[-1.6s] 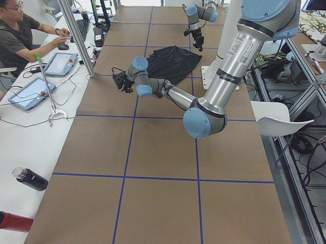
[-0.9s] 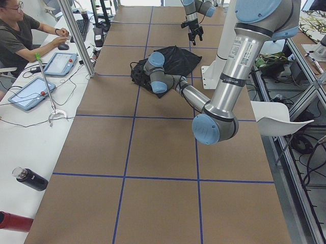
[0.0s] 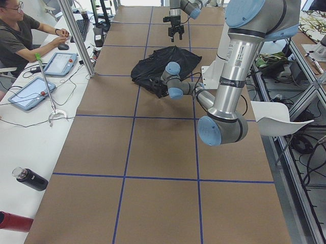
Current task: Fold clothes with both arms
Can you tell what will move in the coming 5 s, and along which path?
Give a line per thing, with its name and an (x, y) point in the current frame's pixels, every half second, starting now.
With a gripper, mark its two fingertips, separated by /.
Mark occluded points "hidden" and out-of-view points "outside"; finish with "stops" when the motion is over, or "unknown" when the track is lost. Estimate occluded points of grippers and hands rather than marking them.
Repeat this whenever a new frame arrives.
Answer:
black shirt: (167, 68) (167, 68) (167, 68) (167, 68) (165, 69) (156, 73) (147, 76) (144, 78) (141, 79) (139, 80) (139, 80)
robot's left gripper: (161, 96)/(158, 90) (161, 96)/(158, 91) (161, 97)/(158, 92) (160, 96)/(159, 94) (154, 93)/(154, 93) (130, 89)/(130, 89) (107, 86)/(106, 85) (100, 84)/(100, 83) (104, 86)/(103, 78) (116, 94)/(116, 82) (124, 102)/(124, 89)
robot's right gripper: (171, 42)/(179, 40) (170, 43)/(177, 41) (170, 43)/(177, 41) (170, 44)/(177, 41) (169, 43)/(177, 41) (167, 41)/(174, 40) (163, 40)/(171, 39) (161, 41)/(169, 40) (160, 47)/(167, 46) (163, 54)/(167, 52) (166, 62)/(165, 59)

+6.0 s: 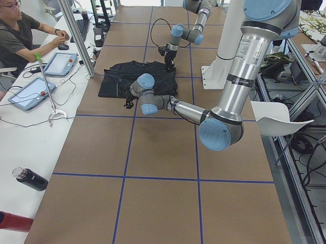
robot's right gripper: (168, 71)/(166, 69) (167, 70)/(167, 70) (168, 67)/(168, 67) (169, 64)/(169, 64) (170, 64)/(169, 61) (171, 64)/(169, 61) (170, 68)/(169, 66) (171, 69)/(169, 67) (171, 69)/(170, 67) (170, 67)/(170, 67) (172, 62)/(172, 62)

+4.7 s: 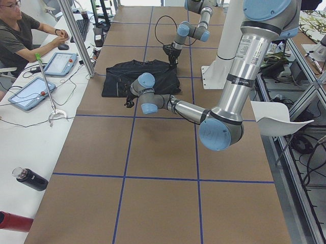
black shirt: (141, 78) (144, 77) (146, 77) stops
robot's right gripper: (170, 66)/(170, 66) (173, 61)/(173, 61) (177, 61)/(177, 61) (179, 60)/(179, 60) (180, 61)/(179, 58) (179, 61)/(181, 59) (178, 61)/(180, 59) (176, 62)/(180, 60) stops

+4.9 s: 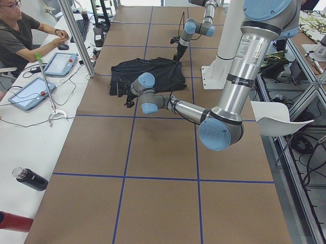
robot's left gripper: (126, 104)/(125, 91) (126, 104)/(125, 91) (132, 99)/(129, 86) (159, 85)/(153, 74) (176, 84)/(169, 75) (180, 88)/(173, 79) (182, 89)/(175, 81) (184, 90)/(178, 83) (184, 88)/(179, 84) (183, 85)/(183, 85) (185, 84)/(185, 84)
robot's right gripper: (174, 63)/(178, 61) (176, 63)/(176, 62) (176, 61)/(176, 61) (178, 60)/(178, 60) stops

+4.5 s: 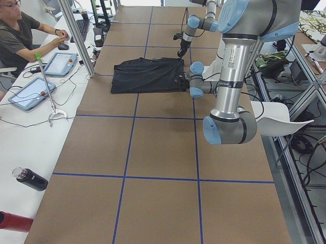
black shirt: (148, 76) (149, 76) (154, 75) (157, 74) (154, 74) (150, 75) (148, 75) (146, 75) stops
robot's left gripper: (183, 85)/(183, 85) (185, 84)/(185, 84) (188, 77)/(188, 77) (191, 71)/(191, 71) (176, 68)/(175, 68) (156, 72)/(156, 72) (144, 75)/(144, 75) (136, 81)/(136, 81) (130, 85)/(129, 84) (121, 86)/(116, 80) (122, 86)/(118, 80)
robot's right gripper: (179, 60)/(179, 60) (180, 59)/(180, 59) (184, 55)/(185, 55) (189, 50)/(189, 50) (174, 48)/(174, 47) (159, 48)/(159, 48) (150, 51)/(150, 51) (144, 54)/(144, 54) (138, 57)/(138, 57) (126, 54)/(133, 53) (131, 53)/(140, 51)

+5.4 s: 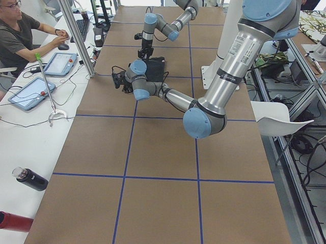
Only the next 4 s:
robot's left gripper: (123, 90)/(121, 83) (124, 95)/(123, 87) (125, 97)/(124, 89) (127, 100)/(125, 92) (127, 103)/(125, 95) (127, 104)/(125, 96) (129, 105)/(127, 97) stops
robot's right gripper: (141, 62)/(147, 60) (150, 71)/(151, 71) (149, 75)/(149, 75) (142, 77)/(142, 77) (129, 73)/(129, 73) (123, 71)/(123, 71) (138, 77)/(138, 77) (139, 80)/(139, 80) (130, 80)/(130, 80)

